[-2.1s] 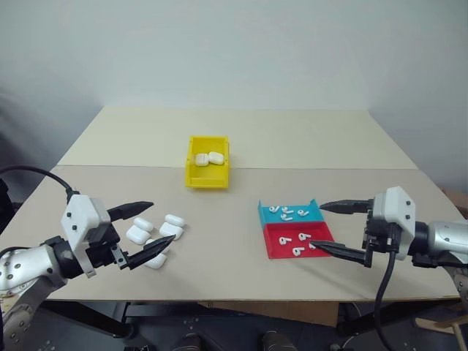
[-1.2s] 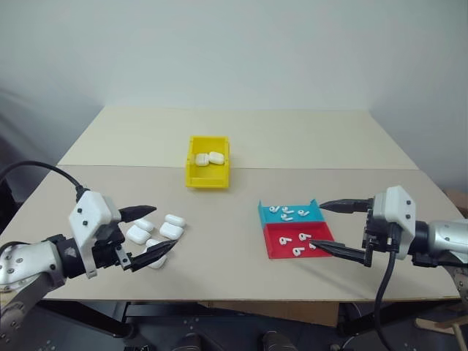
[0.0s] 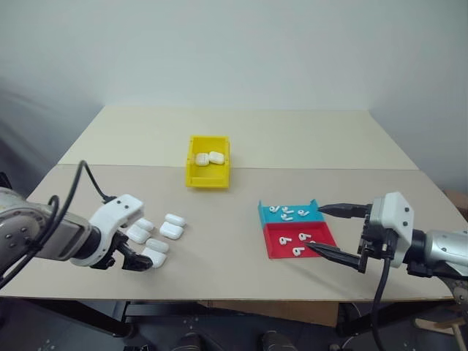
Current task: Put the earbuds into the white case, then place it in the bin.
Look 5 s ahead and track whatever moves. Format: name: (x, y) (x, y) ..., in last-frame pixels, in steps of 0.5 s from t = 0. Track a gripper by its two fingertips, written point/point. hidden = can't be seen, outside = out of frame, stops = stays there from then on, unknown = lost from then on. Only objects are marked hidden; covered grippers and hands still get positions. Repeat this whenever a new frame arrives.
white earbud case: (155, 254) (155, 254) (157, 253) (159, 252) (165, 242) (202, 208) (222, 205) (236, 213) (243, 217) (241, 218) (244, 215)
white earbud: (298, 251) (298, 251) (299, 252) (301, 252) (301, 252) (302, 252) (302, 253) (298, 251) (298, 251) (298, 251) (297, 238)
left gripper: (133, 239)/(152, 263) (145, 242)/(160, 262) (153, 244)/(170, 260) (152, 245)/(169, 258) (158, 237)/(174, 251) (195, 205)/(216, 223) (216, 197)/(234, 225) (231, 204)/(248, 235) (238, 207)/(255, 239) stops
right gripper: (317, 209)/(305, 243) (317, 209)/(303, 243) (317, 209)/(303, 242) (317, 208)/(303, 241) (315, 206)/(302, 240) (310, 202)/(299, 236) (305, 220)/(302, 252) (307, 235)/(305, 255) (303, 240)/(302, 256) (299, 245)/(298, 258) (297, 234)/(294, 243)

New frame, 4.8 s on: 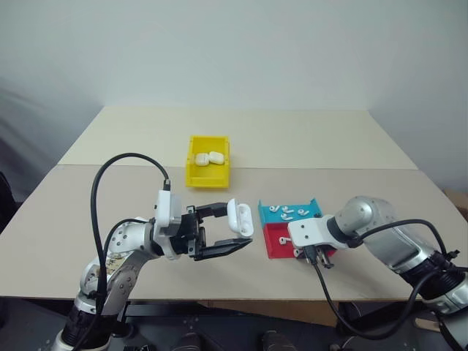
white earbud case: (241, 218) (250, 211) (263, 202) (267, 200) (267, 199) (263, 197) (250, 186) (238, 177) (233, 178) (231, 178) (230, 181)
white earbud: (298, 252) (294, 217) (287, 175) (275, 179) (272, 184) (266, 189) (252, 178) (239, 169) (234, 170) (233, 170) (232, 173)
left gripper: (235, 208)/(253, 240) (244, 204)/(262, 234) (258, 194)/(275, 226) (262, 193)/(280, 223) (262, 193)/(280, 223) (257, 190)/(276, 220) (243, 180)/(264, 207) (230, 172)/(252, 197) (225, 173)/(248, 197) (224, 173)/(246, 197) (223, 176)/(246, 201)
right gripper: (299, 248)/(298, 257) (293, 213)/(290, 223) (286, 171)/(279, 180) (275, 175)/(266, 183) (273, 177)/(264, 190) (275, 174)/(264, 202) (278, 182)/(274, 203) (279, 194)/(282, 209) (279, 208)/(283, 218) stops

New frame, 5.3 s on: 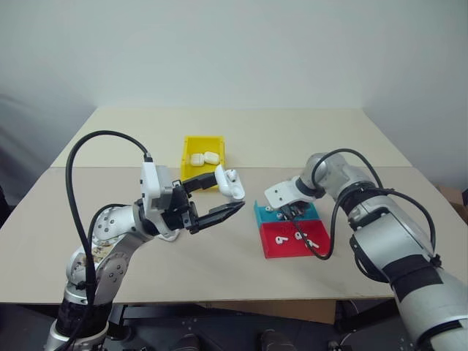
white earbud case: (230, 184) (234, 181) (238, 177) (252, 175) (257, 176) (258, 177) (266, 182) (276, 189) (273, 183) (238, 155) (217, 158)
white earbud: (232, 175) (236, 173) (241, 169) (255, 167) (260, 168) (261, 169) (269, 175) hidden hidden hidden hidden
white earbud: (282, 216) (278, 198) (274, 177) (281, 160) (271, 168) (265, 179) (273, 188) hidden hidden hidden hidden
left gripper: (222, 177)/(245, 203) (226, 174)/(249, 201) (231, 171)/(253, 198) (246, 170)/(266, 196) (251, 171)/(270, 197) (252, 172)/(270, 199) (260, 177)/(278, 203) (270, 181)/(287, 207) (266, 175)/(283, 197) (229, 150)/(247, 161) (206, 149)/(222, 152)
right gripper: (280, 212)/(283, 219) (276, 194)/(278, 202) (273, 173)/(272, 182) (281, 158)/(276, 166) (272, 165)/(265, 174) (267, 173)/(260, 187) (279, 168)/(275, 177) (282, 171)/(280, 175) (283, 177)/(281, 181) (295, 168)/(293, 171) (286, 172)/(284, 174)

